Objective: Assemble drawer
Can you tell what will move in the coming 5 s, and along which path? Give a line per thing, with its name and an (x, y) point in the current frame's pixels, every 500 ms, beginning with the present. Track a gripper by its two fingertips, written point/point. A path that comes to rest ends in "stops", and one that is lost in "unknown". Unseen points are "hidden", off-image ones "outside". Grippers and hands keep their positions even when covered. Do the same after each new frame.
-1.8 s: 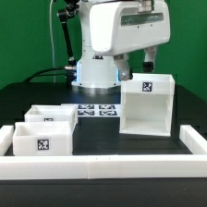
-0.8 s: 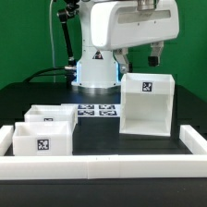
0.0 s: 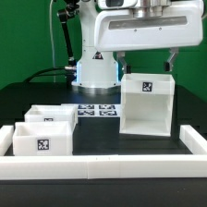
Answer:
white drawer housing: (147, 104) (147, 104) (147, 104) (147, 104) (147, 104) (147, 104) (144, 106) (143, 111) (145, 119) (143, 123) (145, 122)
gripper: (132, 72)/(165, 71) (138, 71)/(171, 71) (151, 73)/(182, 73) (158, 82)/(189, 82) (169, 85)/(178, 85) (173, 85)/(174, 85) (172, 85)/(173, 85) (169, 90)/(171, 90) (174, 97)/(176, 97) (174, 101)/(176, 100) (176, 100)/(178, 100)

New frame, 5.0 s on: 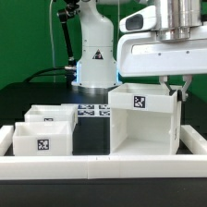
white drawer housing: (145, 122) (152, 121) (159, 120) (167, 120) (173, 123) (176, 125) stops
gripper: (176, 100)/(178, 100) (177, 102)/(179, 102) (176, 102)/(177, 102) (176, 104)/(176, 105) (179, 109)/(180, 109) (182, 110)/(185, 112) (170, 97)/(190, 102) (156, 81)/(185, 82) (133, 83)/(171, 82) (126, 87)/(165, 82) (77, 96)/(112, 90)

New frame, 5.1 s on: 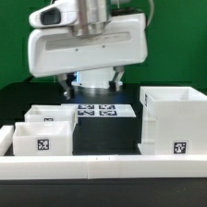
white drawer with knob: (43, 141) (43, 141) (43, 141) (43, 141) (43, 141) (46, 141) (50, 140) (57, 137) (65, 133) (74, 134) (82, 136)
gripper: (68, 99)/(104, 94) (59, 106)/(95, 101) (53, 127)/(87, 123) (51, 141)/(84, 138) (56, 142)/(81, 139) (67, 140)/(71, 140) (71, 140)/(73, 140) (84, 128)/(86, 128) (82, 129)/(84, 128) (81, 129)/(82, 128) (80, 130)/(80, 129)

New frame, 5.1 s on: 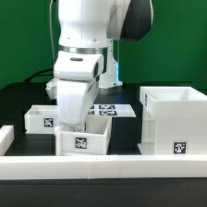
white drawer with knob: (83, 136) (92, 138) (100, 140) (102, 144) (112, 143) (119, 143) (123, 143) (126, 144) (127, 144) (130, 145) (131, 145)
gripper: (80, 131)/(81, 130) (83, 131)/(83, 130) (96, 136)/(96, 135) (97, 139)/(97, 138) (106, 139)/(106, 138) (108, 139)/(108, 138) (111, 140)/(111, 140) (112, 141)/(112, 140) (112, 141)/(112, 140) (117, 141)/(117, 141) (117, 142)/(117, 141)

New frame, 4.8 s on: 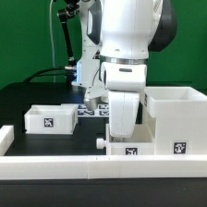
white drawer with knob: (130, 145) (132, 145) (133, 145) (133, 145) (131, 145) (131, 146) (131, 146) (131, 146) (131, 146) (131, 146) (134, 146)
gripper: (117, 141)/(117, 141) (118, 142)/(118, 141) (119, 142)/(118, 141) (119, 142)/(119, 141) (117, 143)/(117, 139) (122, 136)/(120, 125) (104, 125)/(103, 114) (93, 127)/(93, 116) (74, 136)/(75, 123) (94, 148)/(92, 133) (103, 151)/(99, 136)

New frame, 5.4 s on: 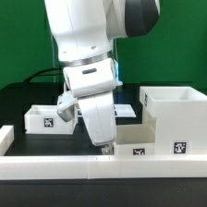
white drawer with knob: (136, 146) (151, 145) (158, 145) (168, 144) stops
gripper: (107, 152)/(103, 137) (130, 149)/(123, 134) (134, 152)/(127, 136) (142, 152)/(135, 135) (108, 144)/(105, 129) (91, 121)/(94, 112) (90, 122)/(95, 113) (79, 117)/(99, 109) (77, 117)/(104, 110) (66, 104)/(97, 100) (62, 102)/(93, 98)

